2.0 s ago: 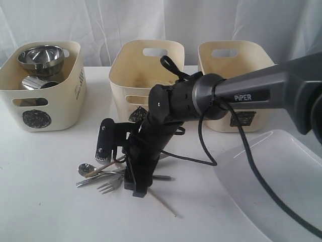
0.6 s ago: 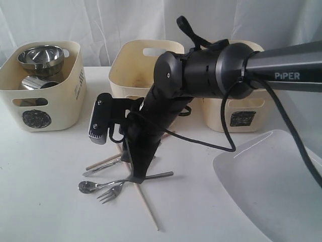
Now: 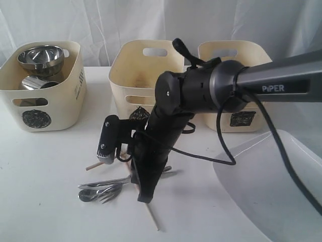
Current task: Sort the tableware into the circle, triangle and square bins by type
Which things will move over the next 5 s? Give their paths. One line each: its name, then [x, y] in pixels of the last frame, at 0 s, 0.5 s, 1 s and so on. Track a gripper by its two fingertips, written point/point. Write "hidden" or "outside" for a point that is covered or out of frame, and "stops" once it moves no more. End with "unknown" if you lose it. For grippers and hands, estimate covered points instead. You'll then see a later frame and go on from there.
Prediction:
metal table knife: [128, 179] [129, 184] [129, 188] [129, 192] [128, 194] [124, 173] [116, 95] [123, 46] [146, 45] [157, 49] hidden
robot's right gripper: [136, 181]/[136, 180] [137, 189]/[138, 183] [136, 192]/[137, 181] [118, 202]/[122, 183] [120, 199]/[122, 193] [115, 178]/[117, 172] [95, 104]/[98, 98] [92, 9]/[98, 4] [147, 43]/[153, 41] [145, 44]/[157, 39] [137, 44]/[153, 37]

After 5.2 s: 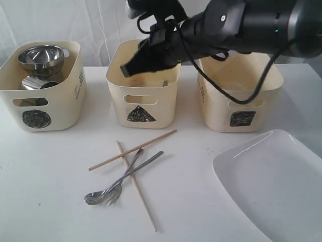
metal spoon: [122, 178] [122, 178] [122, 178] [124, 178] [133, 176] [123, 148] [113, 106] hidden [137, 43] hidden [148, 93]
robot's right gripper: [136, 63]/[143, 59] [156, 160]/[158, 157] [141, 189]/[136, 162] [138, 184]/[136, 159] [145, 177]/[144, 174] [137, 152]/[137, 149] [118, 76]/[120, 73] [125, 46]/[129, 44] [140, 59]/[143, 58] [136, 61]/[146, 57] [130, 60]/[140, 55]

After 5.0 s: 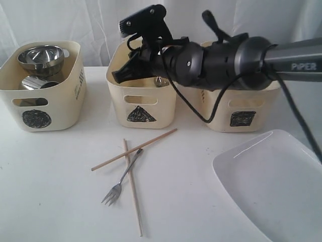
metal fork: [122, 177] [122, 177] [122, 177] [122, 177] [122, 180] [121, 184] [115, 188] [116, 189] [117, 189] [119, 190] [120, 192]
wooden chopstick: [133, 188] [133, 188] [133, 188] [133, 188] [135, 191] [138, 194] [141, 188] [143, 189] [145, 190] stops
wooden chopstick: [134, 150] [134, 150] [134, 150] [134, 150] [135, 152] [135, 155] [132, 159] [133, 160] [133, 161] [134, 162] [132, 164]
robot's right gripper: [130, 60]/[140, 55] [130, 150]/[138, 141] [105, 190]/[101, 156] [122, 193]/[114, 162] [120, 190]/[125, 169] [128, 188]/[130, 183] [129, 187]/[130, 185] [133, 179]/[133, 179] [130, 190]/[130, 164] [122, 201]/[125, 173] [120, 209]/[125, 182]

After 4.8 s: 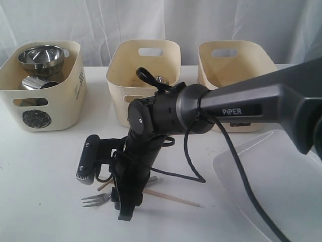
metal fork: [119, 191] [120, 194] [126, 190] [131, 187] [99, 90] [98, 30] [125, 35] [145, 39] hidden hidden hidden
wooden chopstick: [146, 191] [143, 193] [148, 188] [153, 183] [120, 93] [111, 37] [133, 42] [149, 45] [142, 93] stops
wooden chopstick: [134, 162] [130, 167] [128, 155] [125, 142] stops
robot's right gripper: [120, 210]/[124, 182] [123, 200]/[125, 189] [129, 183]/[130, 179] [133, 188]/[133, 184] [90, 93]/[91, 89] [95, 27]/[97, 24] [118, 24]/[121, 21] [139, 30]/[142, 29] [131, 29]/[142, 23] [142, 97]/[143, 97] [110, 167]/[111, 152]

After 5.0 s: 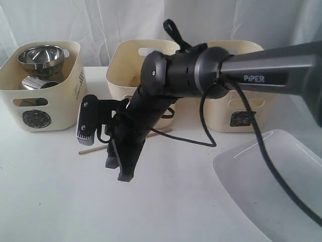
wooden chopstick: [125, 142] [125, 142] [125, 142] [125, 142] [125, 142] [130, 149] [138, 161] [146, 173] [148, 175] [148, 175] [149, 183]
robot's right gripper: [110, 167]/[111, 152] [105, 151]/[111, 124] [77, 139]/[99, 123] [81, 156]/[103, 142] [89, 181]/[106, 161] [82, 135]/[103, 120] [89, 170]/[110, 155] [90, 175]/[115, 160] [126, 162]/[157, 158] [132, 181]/[163, 178] [149, 183]/[152, 183]

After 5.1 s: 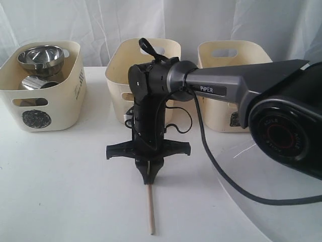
wooden chopstick: [149, 186] [125, 137] [101, 80] [111, 29] [138, 50] [145, 91] stops
robot's right gripper: [146, 183]/[148, 183] [118, 170]/[121, 169] [99, 79]/[102, 79] [124, 19]/[126, 17] [143, 52]/[146, 50] [144, 60]/[161, 50] [223, 68]/[227, 66] [285, 123]/[289, 122] [306, 147]/outside outside outside

